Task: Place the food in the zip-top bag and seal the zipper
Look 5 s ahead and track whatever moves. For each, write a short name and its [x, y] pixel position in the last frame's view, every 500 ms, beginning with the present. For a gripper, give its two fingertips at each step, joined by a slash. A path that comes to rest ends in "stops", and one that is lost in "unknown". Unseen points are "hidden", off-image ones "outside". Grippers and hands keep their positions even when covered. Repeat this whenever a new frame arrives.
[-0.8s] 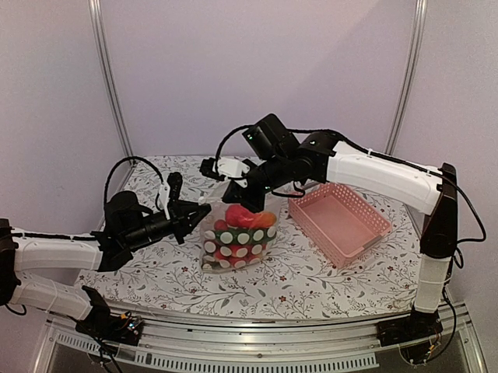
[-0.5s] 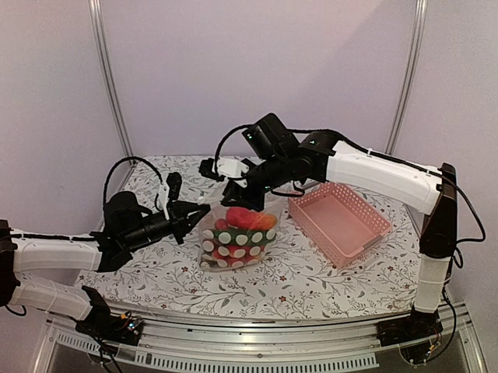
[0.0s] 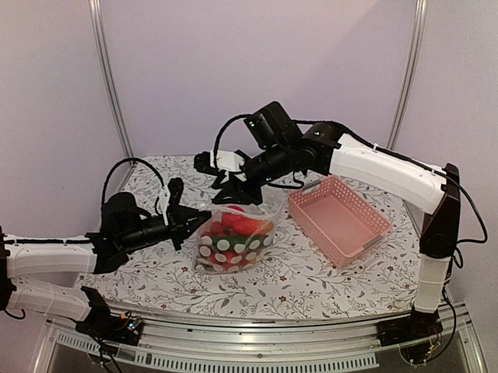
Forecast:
polka-dot zip-top bag with food: [236, 235] [236, 236] [233, 239] [233, 239] [232, 238] [228, 238] [224, 236] [223, 235] [226, 233] stops
robot's left gripper: [211, 214]/[211, 214] [210, 215]/[210, 215] [209, 214]/[209, 214] [210, 216]/[210, 216] [209, 214]/[209, 214] [198, 212]/[198, 212] [191, 208]/[191, 208] stops
robot's right gripper: [215, 202]/[214, 188] [208, 212]/[205, 196] [205, 215]/[203, 204] [203, 212]/[202, 208] [202, 211]/[202, 209] [200, 208]/[200, 205] [210, 200]/[210, 198] [223, 199]/[224, 197] [240, 198]/[240, 196] [252, 200]/[253, 199] [258, 201]/[259, 199]

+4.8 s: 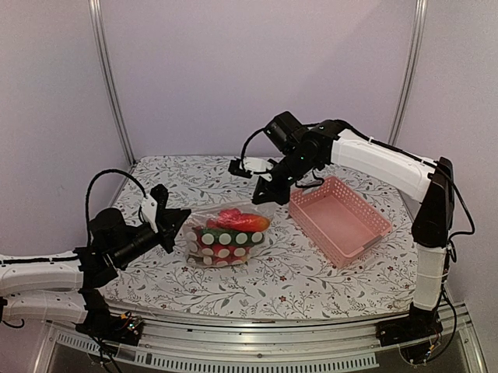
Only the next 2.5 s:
polka-dot zip-top bag with food: [227, 233] [228, 226] [230, 219] [229, 192] [242, 217] [248, 228]
robot's left gripper: [189, 209]/[189, 209] [190, 208]/[190, 208] [202, 185]/[202, 185] [218, 169]/[218, 169] [249, 242]/[256, 264] [190, 153]/[220, 169]
robot's right gripper: [258, 201]/[258, 199] [272, 202]/[275, 192] [296, 177]/[300, 167] [313, 176]/[319, 167] [316, 181]/[322, 172] [346, 152]/[367, 138]

